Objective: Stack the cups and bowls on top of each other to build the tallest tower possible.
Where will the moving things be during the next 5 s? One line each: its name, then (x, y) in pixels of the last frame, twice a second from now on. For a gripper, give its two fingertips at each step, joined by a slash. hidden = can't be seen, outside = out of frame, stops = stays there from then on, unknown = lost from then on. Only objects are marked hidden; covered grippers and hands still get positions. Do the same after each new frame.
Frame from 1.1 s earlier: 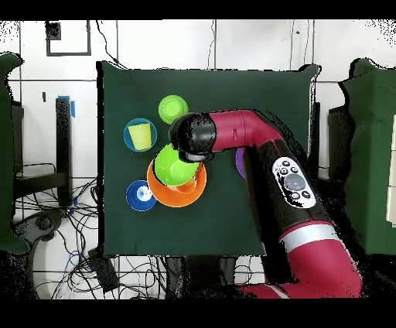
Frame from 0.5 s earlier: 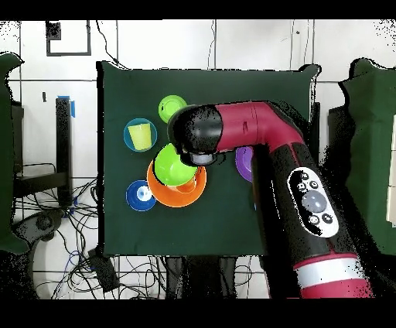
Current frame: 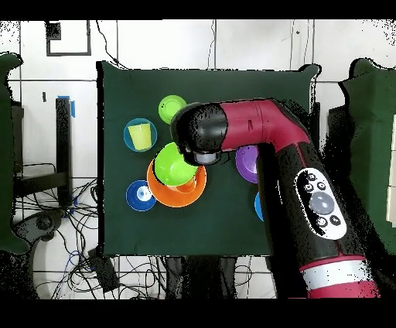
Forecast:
gripper: (196, 147)/(210, 147) (198, 154)/(211, 154) (196, 159)/(209, 158) (194, 158)/(207, 156) (195, 158)/(208, 157) (196, 161)/(209, 159) (196, 161)/(209, 159) (194, 160)/(206, 158) (191, 163)/(203, 160) (190, 165)/(202, 162) (195, 163)/(195, 163)

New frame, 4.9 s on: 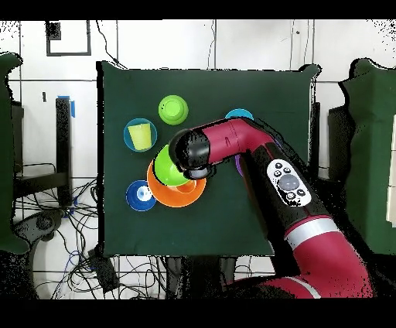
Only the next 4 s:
large lime green bowl: (176, 163) (174, 165) (173, 170) (169, 172) (165, 170) (168, 168) (176, 166) (178, 166) (179, 168)
gripper: (193, 164)/(198, 163) (194, 163)/(194, 163) (194, 163)/(194, 163) (190, 165)/(190, 165) (185, 164)/(185, 164) (189, 163)/(189, 163) (198, 163)/(198, 163) (199, 163)/(199, 163) (200, 165)/(200, 165)

